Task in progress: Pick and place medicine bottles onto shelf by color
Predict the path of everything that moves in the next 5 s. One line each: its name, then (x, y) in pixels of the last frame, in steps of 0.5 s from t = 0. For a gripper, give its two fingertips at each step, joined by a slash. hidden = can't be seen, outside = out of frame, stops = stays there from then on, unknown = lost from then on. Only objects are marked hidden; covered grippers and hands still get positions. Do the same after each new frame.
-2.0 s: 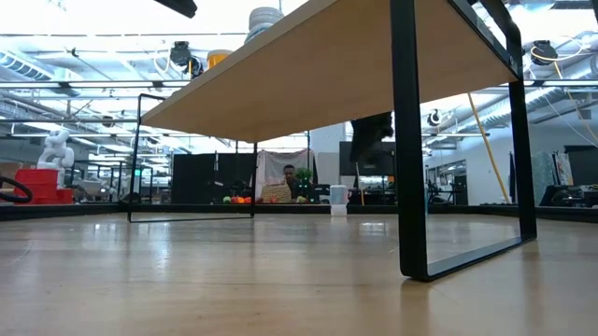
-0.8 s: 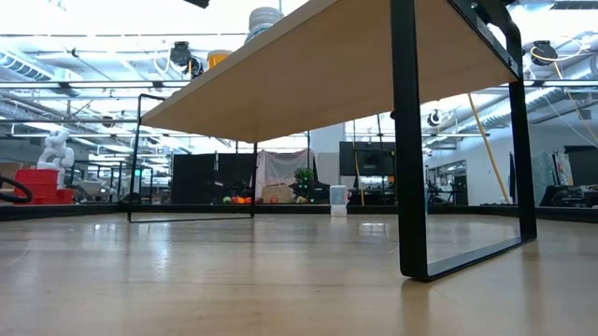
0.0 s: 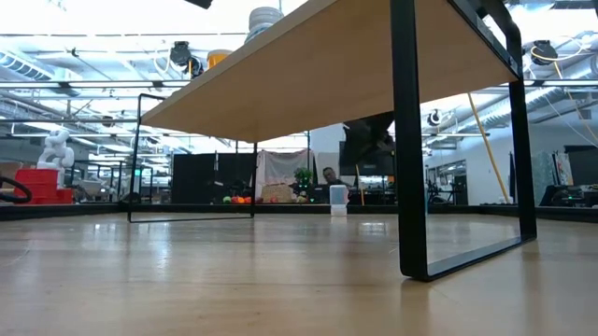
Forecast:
robot's right gripper: (344, 160)/(351, 161) (337, 173)/(347, 173) (334, 176)/(344, 177) (337, 192)/(346, 192) (338, 190)/(344, 190) (340, 135)/(345, 137) (349, 150)/(356, 152) (342, 181)/(350, 181) (344, 181)/(349, 181) (344, 172)/(352, 172) (341, 181)/(351, 181)

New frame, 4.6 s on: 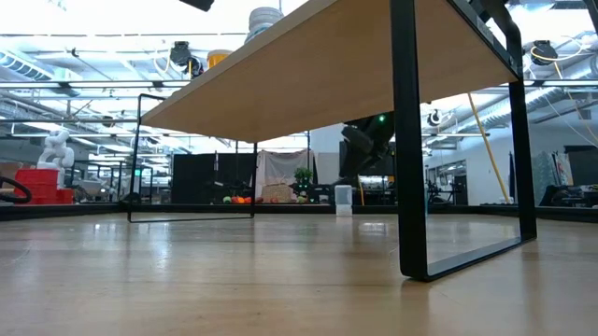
white medicine bottle: (344, 200) (345, 193) (345, 185) (346, 181) hidden hidden hidden hidden hidden hidden hidden
robot's left gripper: (208, 8)/(211, 2) (209, 7)/(212, 1) (209, 7)/(212, 1) (209, 7)/(212, 1) (213, 1)/outside outside outside outside outside outside outside
robot's right gripper: (345, 171)/(353, 171) (340, 186)/(351, 185) (341, 191)/(345, 191) (342, 134)/(347, 137) (359, 21)/(362, 31) outside outside outside outside outside outside

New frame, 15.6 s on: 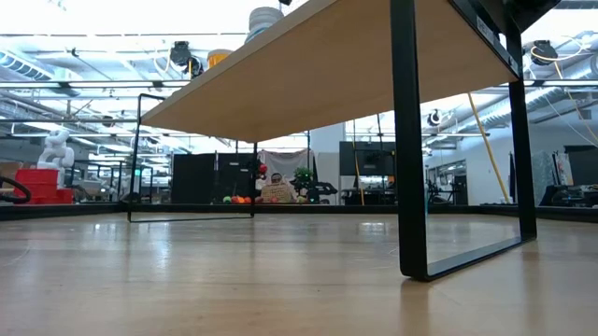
robot's right gripper: outside outside/(360, 10) outside/(361, 5) outside/(357, 16) (371, 14)/(349, 31) (383, 35)/(360, 50) (384, 42)/(361, 57) (383, 45)/(360, 59) (386, 46)/(358, 66) (390, 35)/(361, 55) (387, 30)/(359, 51)

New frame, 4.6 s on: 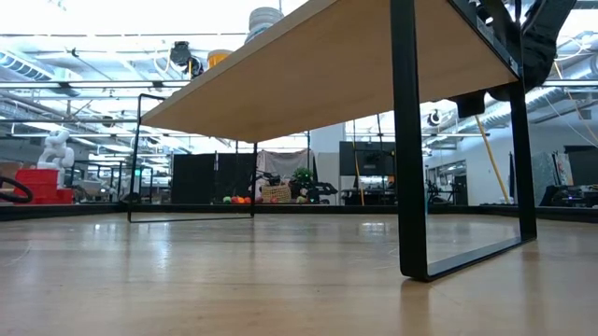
robot's right gripper: (389, 34)/(361, 55) (387, 27)/(359, 49) outside/(362, 14) outside/(369, 1) outside outside outside outside outside outside outside

